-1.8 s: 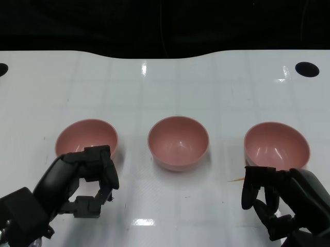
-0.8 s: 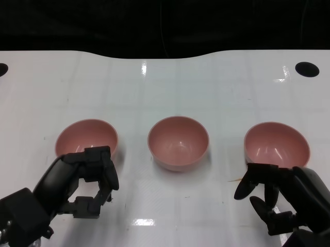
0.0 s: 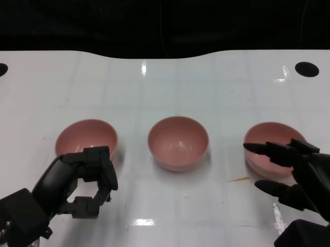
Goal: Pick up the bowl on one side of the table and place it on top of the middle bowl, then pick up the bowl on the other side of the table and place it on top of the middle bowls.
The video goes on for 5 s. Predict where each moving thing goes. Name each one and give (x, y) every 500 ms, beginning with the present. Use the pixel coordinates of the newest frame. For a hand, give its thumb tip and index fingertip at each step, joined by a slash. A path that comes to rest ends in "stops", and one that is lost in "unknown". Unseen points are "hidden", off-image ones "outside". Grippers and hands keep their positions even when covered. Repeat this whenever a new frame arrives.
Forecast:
pink bowl: (277, 150) (277, 150) (277, 150) (277, 150) (280, 148) (281, 139) (265, 124) (238, 116) (212, 114) (186, 113) (180, 123)
hand on the left: (108, 181)/(115, 190) (109, 182)/(116, 191) (109, 183)/(116, 192) (109, 183)/(117, 192) (110, 183)/(118, 193) (110, 183)/(118, 193) (111, 183)/(119, 192) (111, 182)/(120, 192) (112, 182)/(121, 192) (112, 182)/(122, 191) (114, 182)/(123, 192)
hand on the right: (255, 184)/(243, 145) (263, 185)/(258, 127) (265, 186)/(259, 131) (266, 187)/(259, 136) (268, 183)/(259, 146) (267, 171)/(265, 150) (254, 156)/(256, 136) (232, 149)/(233, 129) (209, 149)/(208, 129) (187, 148)/(183, 129) (185, 155)/(174, 133)

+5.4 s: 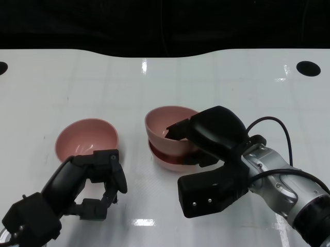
pink bowl: (175, 132) (177, 133) (178, 136) (178, 140) stops
hand on the left: (115, 183)/(125, 193) (116, 182)/(126, 192) (116, 182)/(127, 192) (116, 182)/(127, 192) (116, 182)/(127, 193) (116, 181)/(127, 191) (113, 177)/(125, 182) (112, 172)/(124, 168) (105, 177)/(118, 144) (98, 181)/(112, 127) (90, 182)/(105, 143)
hand on the right: (183, 160)/(166, 137) (185, 161)/(165, 141) (184, 167)/(163, 137) (183, 173)/(161, 132) (189, 173)/(168, 123) (201, 172)/(182, 119) (218, 178)/(201, 156) (243, 185)/(226, 192) (251, 191)/(239, 199) (258, 196)/(249, 204) (257, 197)/(249, 205)

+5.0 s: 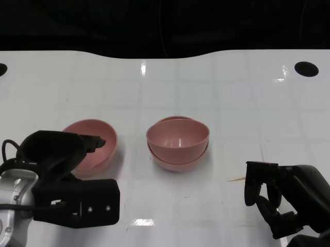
pink bowl: (87, 147) (81, 149) (75, 150) (81, 131) (87, 112) (119, 107) (151, 103) (170, 109) (178, 122) (180, 129) (180, 131)
hand on the left: (90, 182)/(105, 143) (85, 178)/(98, 151) (80, 173)/(91, 160) (88, 160)/(95, 141) (95, 146)/(99, 123) (120, 142)/(124, 118) (145, 139)/(150, 114) (159, 143)/(165, 120) (161, 146)/(173, 129) (161, 149)/(183, 128) (159, 155)/(194, 124)
hand on the right: (257, 197)/(249, 205) (255, 197)/(247, 206) (254, 197)/(246, 206) (253, 197)/(244, 206) (252, 198)/(243, 206) (251, 202)/(242, 210) (250, 205)/(242, 214) (249, 206)/(241, 215) (248, 206)/(239, 215) stops

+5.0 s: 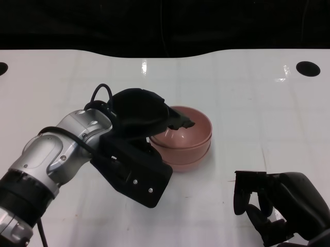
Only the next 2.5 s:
hand on the left: (159, 155)/(194, 124) (152, 156)/(180, 116) (144, 156)/(167, 108) (124, 161)/(141, 146) (107, 162)/(120, 179) (108, 184)/(117, 194)
hand on the right: (247, 205)/(238, 215) (246, 204)/(237, 214) (246, 203)/(237, 213) (246, 203)/(237, 213) (247, 203)/(238, 213) (253, 203)/(244, 212)

